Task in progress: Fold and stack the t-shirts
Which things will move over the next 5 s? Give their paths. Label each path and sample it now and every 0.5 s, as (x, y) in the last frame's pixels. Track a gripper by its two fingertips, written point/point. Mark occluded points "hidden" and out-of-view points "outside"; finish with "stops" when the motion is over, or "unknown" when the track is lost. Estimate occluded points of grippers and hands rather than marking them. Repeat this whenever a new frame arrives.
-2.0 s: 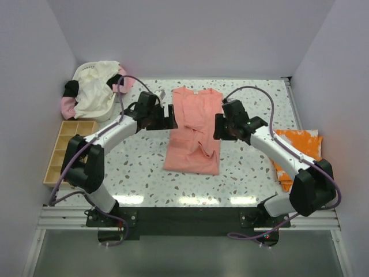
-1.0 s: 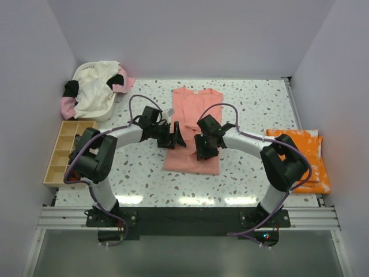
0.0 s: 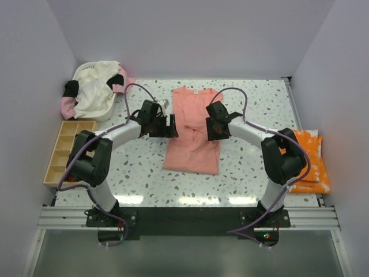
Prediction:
robot's left gripper: (164, 136)/(178, 136) (174, 140)/(180, 141) (167, 139)/(179, 141) (172, 139)/(177, 140) (176, 139)/(176, 139) (172, 136)/(172, 136) (161, 133)/(178, 134) (158, 149)/(175, 150) (163, 162)/(178, 163) (170, 168)/(177, 169) (174, 171)/(175, 171)
robot's right gripper: (211, 139)/(219, 138) (209, 139)/(217, 138) (202, 151)/(209, 151) (200, 153)/(206, 153) (202, 158)/(208, 157) (203, 157)/(209, 157) (207, 155)/(219, 155) (215, 154)/(230, 154) (218, 165)/(232, 167) (209, 162)/(219, 165) (210, 166)/(215, 167)

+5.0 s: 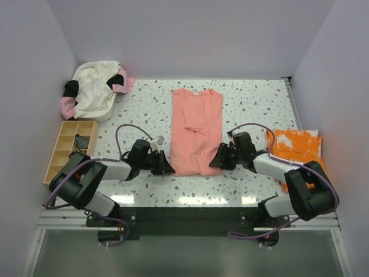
salmon pink t-shirt: (197, 132) (199, 134) (199, 134) (201, 125) (201, 119) (201, 113) (201, 113) (201, 113) (201, 113) (206, 112) (206, 112)
robot's left gripper: (174, 171)/(175, 171) (172, 167)/(172, 167) (172, 162)/(172, 162) (183, 129)/(183, 129) (185, 102)/(185, 102) (172, 98)/(184, 94) (180, 80)/(189, 78) (189, 102)/(192, 97) (185, 93)/(194, 92) (184, 94)/(198, 98) (187, 91)/(199, 96)
robot's right gripper: (210, 166)/(215, 167) (217, 168)/(217, 168) (217, 164)/(217, 164) (214, 135)/(214, 135) (215, 109)/(215, 109) (212, 96)/(223, 100) (203, 90)/(213, 91) (200, 102)/(206, 103) (203, 100)/(210, 101) (203, 98)/(216, 98) (210, 95)/(224, 95)

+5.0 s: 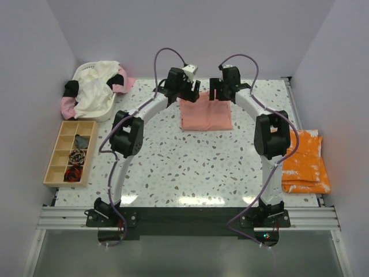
salmon pink t-shirt: (206, 112) (206, 111) (206, 110) (204, 110) (197, 109) (197, 109) (197, 109) (196, 111) (192, 128) (185, 146) (184, 148)
robot's left gripper: (187, 92)/(199, 97) (186, 102)/(197, 106) (190, 104)/(190, 104) (184, 102)/(187, 104) (165, 97)/(179, 103) (170, 83)/(186, 88) (158, 99)/(170, 99) (169, 109)/(178, 109) (178, 126)/(178, 126) (157, 142)/(165, 142) (154, 129)/(168, 129)
robot's right gripper: (211, 97)/(224, 97) (219, 103)/(231, 103) (225, 107)/(225, 107) (229, 107)/(230, 107) (233, 103)/(241, 105) (218, 90)/(226, 92) (214, 100)/(222, 103) (213, 107)/(220, 110) (213, 126)/(213, 126) (210, 152)/(219, 153) (208, 134)/(218, 136)

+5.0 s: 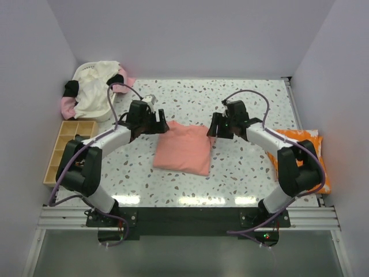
robot's left gripper: (154, 129)/(168, 128) (162, 130)/(169, 129) (165, 130)/(165, 130) (161, 129)/(167, 128) (165, 129)/(170, 128) (168, 130)/(169, 130) (165, 124)/(165, 124) (158, 123)/(167, 122) (148, 127)/(161, 125) (144, 129)/(160, 127) (144, 134)/(160, 132)
robot's right gripper: (207, 135)/(217, 136) (204, 135)/(209, 136) (208, 137)/(208, 137) (213, 138)/(213, 138) (212, 139)/(214, 140) (212, 140)/(214, 140) (214, 140)/(215, 141) (216, 141)/(224, 143) (214, 142)/(228, 144) (212, 146)/(225, 149) (205, 144)/(216, 148)

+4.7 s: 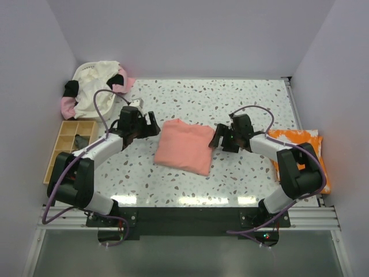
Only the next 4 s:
salmon pink t-shirt: (185, 147) (180, 148) (177, 147) (179, 142) (218, 112) (252, 99) (266, 97) stops
robot's left gripper: (144, 132)/(159, 129) (147, 138)/(161, 135) (160, 139)/(170, 138) (160, 140)/(171, 138) (155, 133)/(170, 132) (157, 133)/(172, 132) (160, 135)/(174, 134) stops
robot's right gripper: (209, 145)/(222, 149) (196, 146)/(208, 150) (185, 150)/(193, 152) (190, 143)/(190, 143) (237, 105)/(237, 105) (264, 101)/(264, 101) (285, 105)/(286, 105) (278, 96)/(284, 101) (272, 101)/(286, 111)

